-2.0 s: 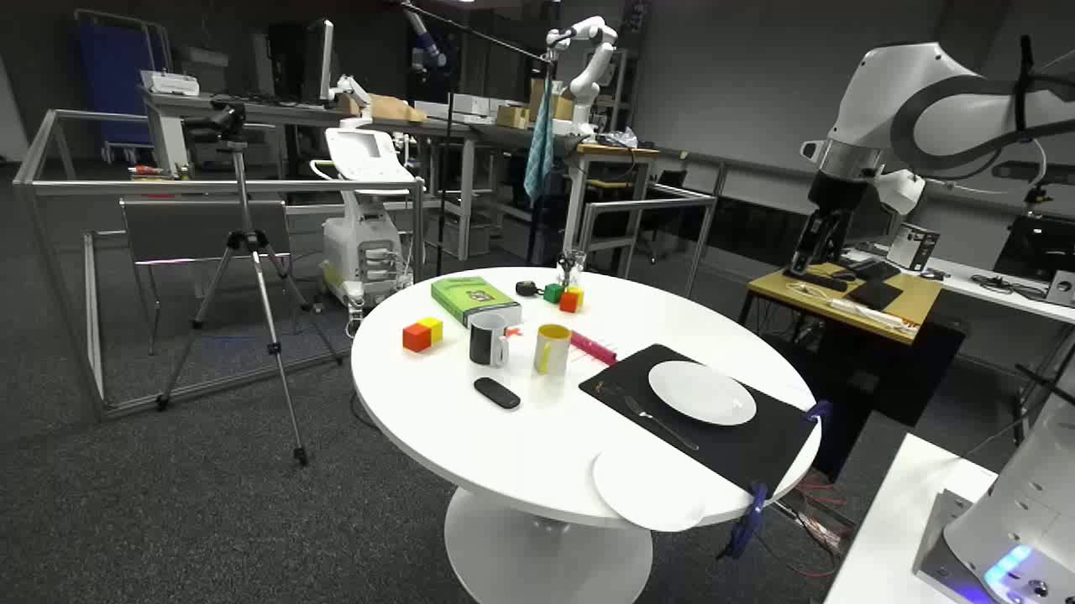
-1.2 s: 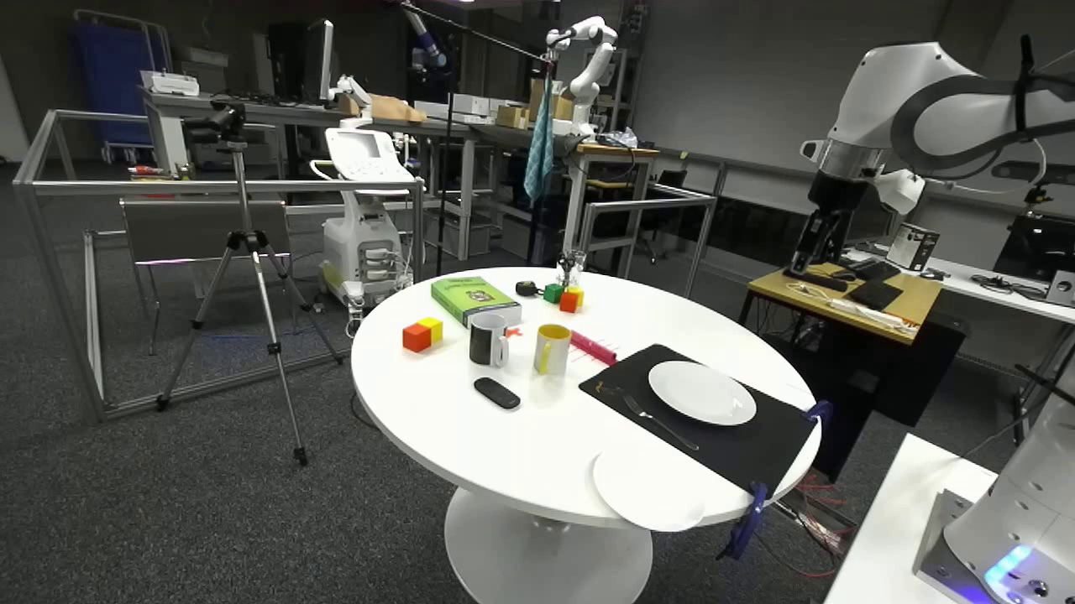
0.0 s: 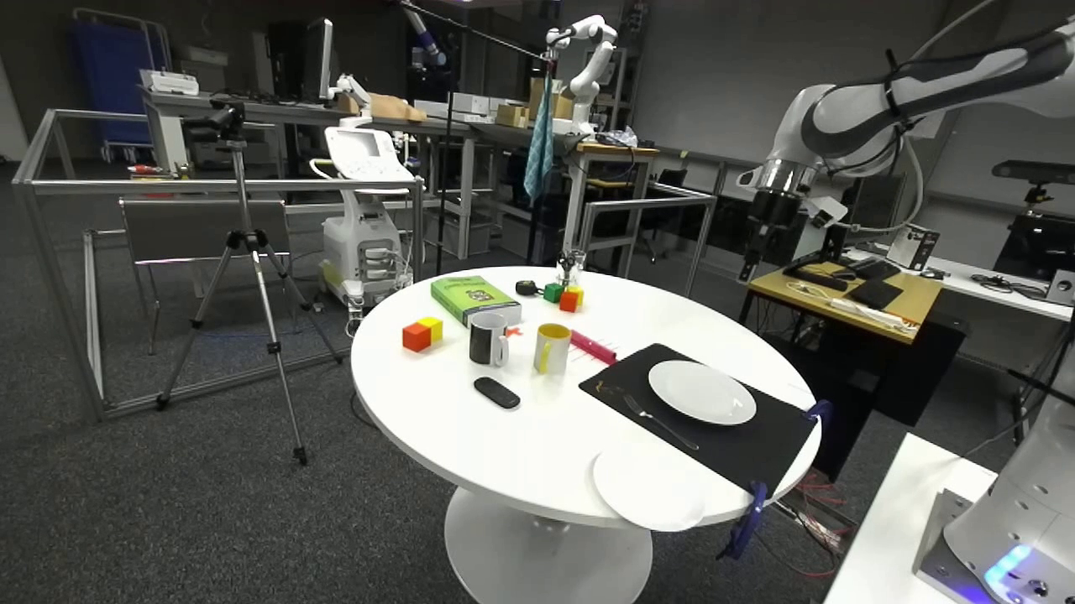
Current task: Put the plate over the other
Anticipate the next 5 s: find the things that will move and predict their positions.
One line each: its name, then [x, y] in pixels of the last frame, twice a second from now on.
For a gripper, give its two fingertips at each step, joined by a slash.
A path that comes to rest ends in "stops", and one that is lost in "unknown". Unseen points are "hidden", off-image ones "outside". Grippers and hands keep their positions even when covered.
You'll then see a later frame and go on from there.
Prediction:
gripper: [744, 283]/[742, 284] [707, 307]/[708, 311] [682, 328]/[685, 333] [682, 328]/[685, 333] [660, 342]/[664, 347] [631, 374]/[636, 380] [616, 401]/[624, 406] [614, 403]/[624, 407] [615, 425]/[624, 434] [611, 441]/[620, 453] [609, 444]/[619, 454]

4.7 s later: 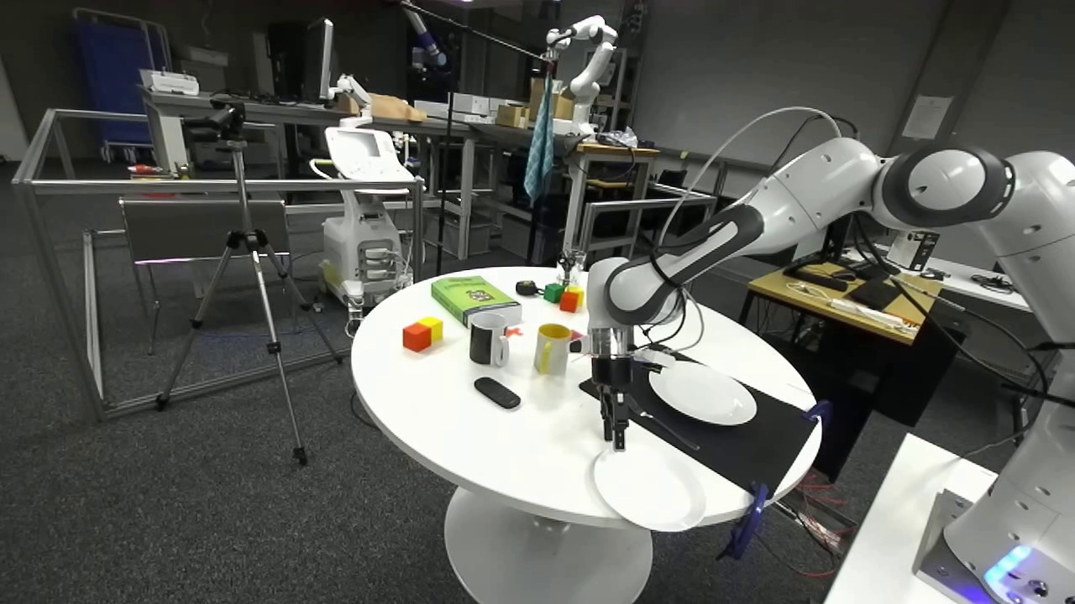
small white plate: [648, 488] [648, 488] [648, 488] [644, 495] [639, 503] [633, 489] [621, 449] [621, 412] [648, 396] [685, 382] [701, 376]
gripper: [610, 441]/[619, 452] [609, 446]/[620, 455] [614, 451]/[627, 457] [621, 458]/[629, 460] [627, 459]/[628, 459] [623, 445]/[624, 445] [615, 404]/[615, 404] [621, 374]/[621, 374] [658, 364]/[658, 364] [701, 355]/[702, 354] [737, 345]/[736, 345]

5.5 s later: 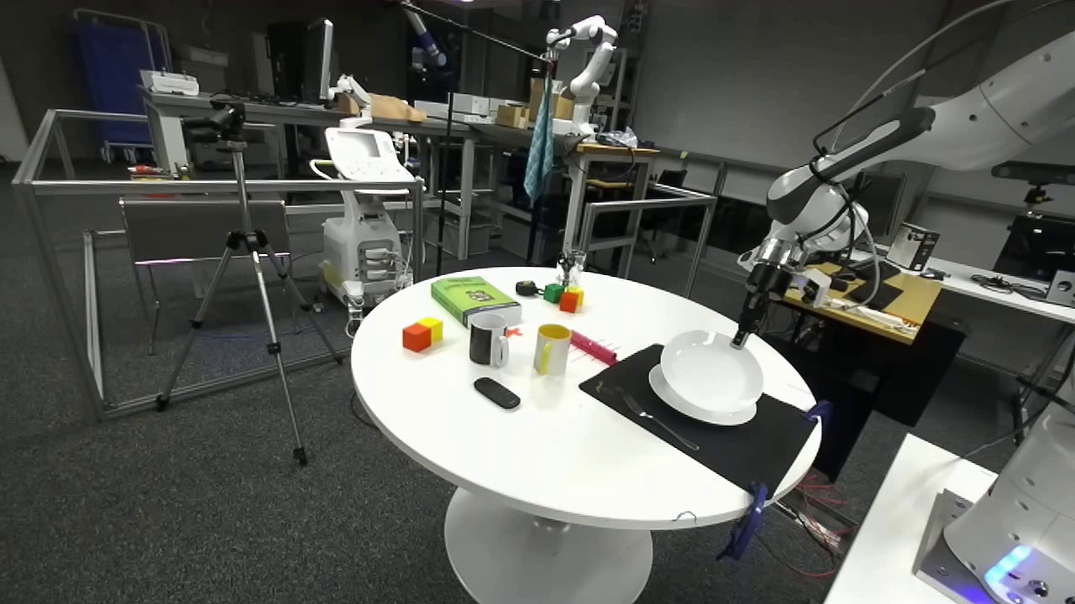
gripper: [736, 349]/[736, 349] [740, 351]/[740, 351] [745, 343]/[745, 343] [731, 359]/[731, 358] [728, 364]/[728, 363] [737, 364]/[737, 363] [741, 368]/[741, 367] [738, 372]/[737, 371] stops

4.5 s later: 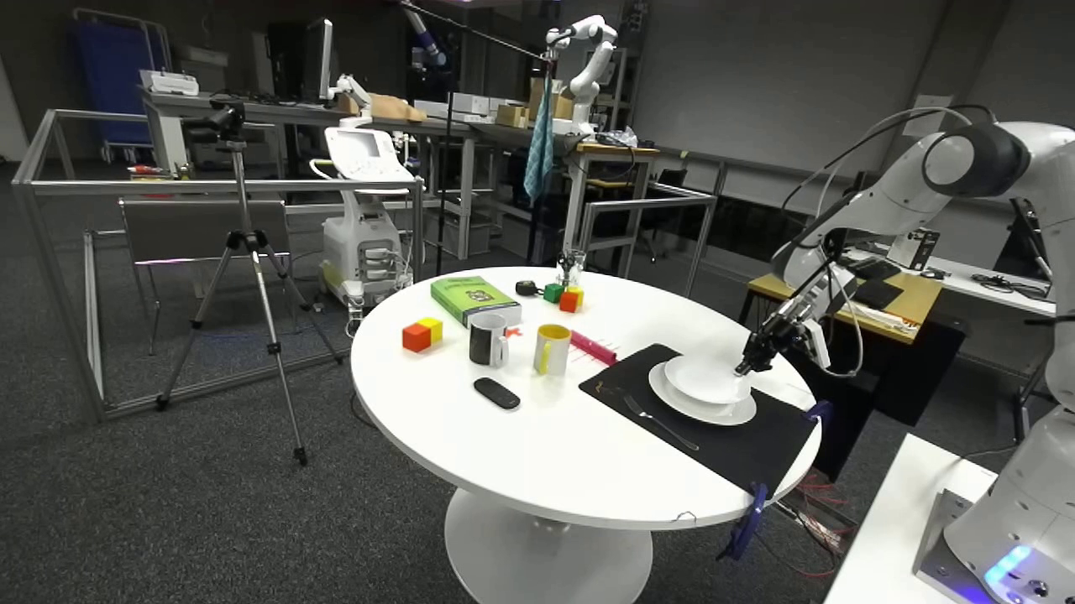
gripper: [738, 379]/[738, 378] [735, 379]/[734, 378] [732, 384]/[732, 383] [733, 388]/[732, 387] [733, 388]/[732, 387] [732, 386]/[731, 385] [732, 386]/[732, 385] [731, 386]/[731, 386] [733, 387]/[729, 377] [735, 377]/[729, 357] [738, 350]/[736, 328]

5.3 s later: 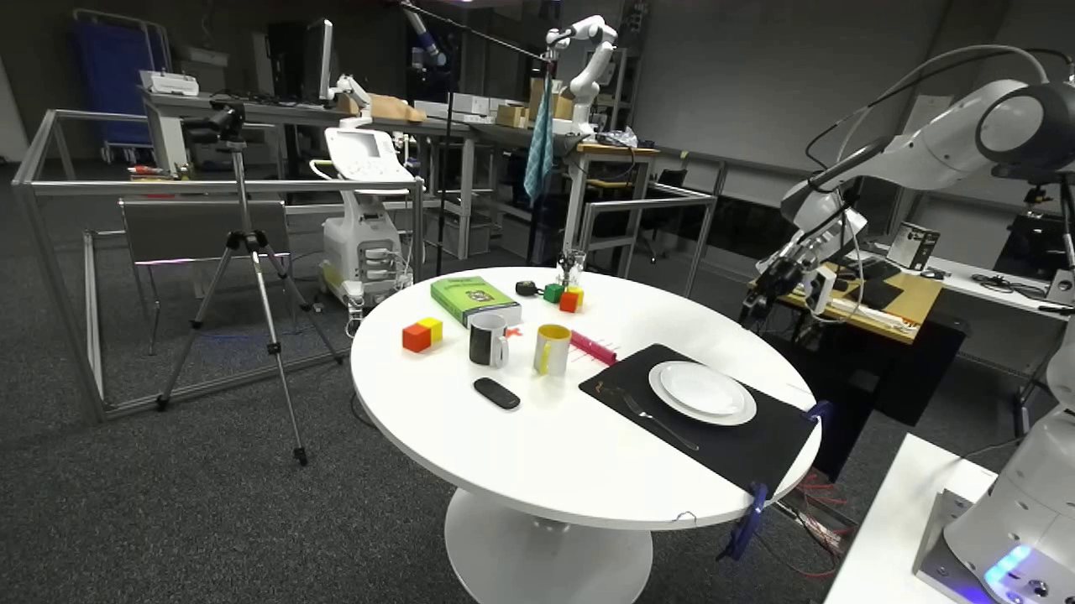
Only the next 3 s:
gripper: [745, 330]/[747, 309] [758, 306]/[763, 292] [757, 290]/[761, 285] [761, 286]/[762, 289] [762, 285]/[759, 292] [760, 291]/[748, 296] [761, 291]/[746, 295]

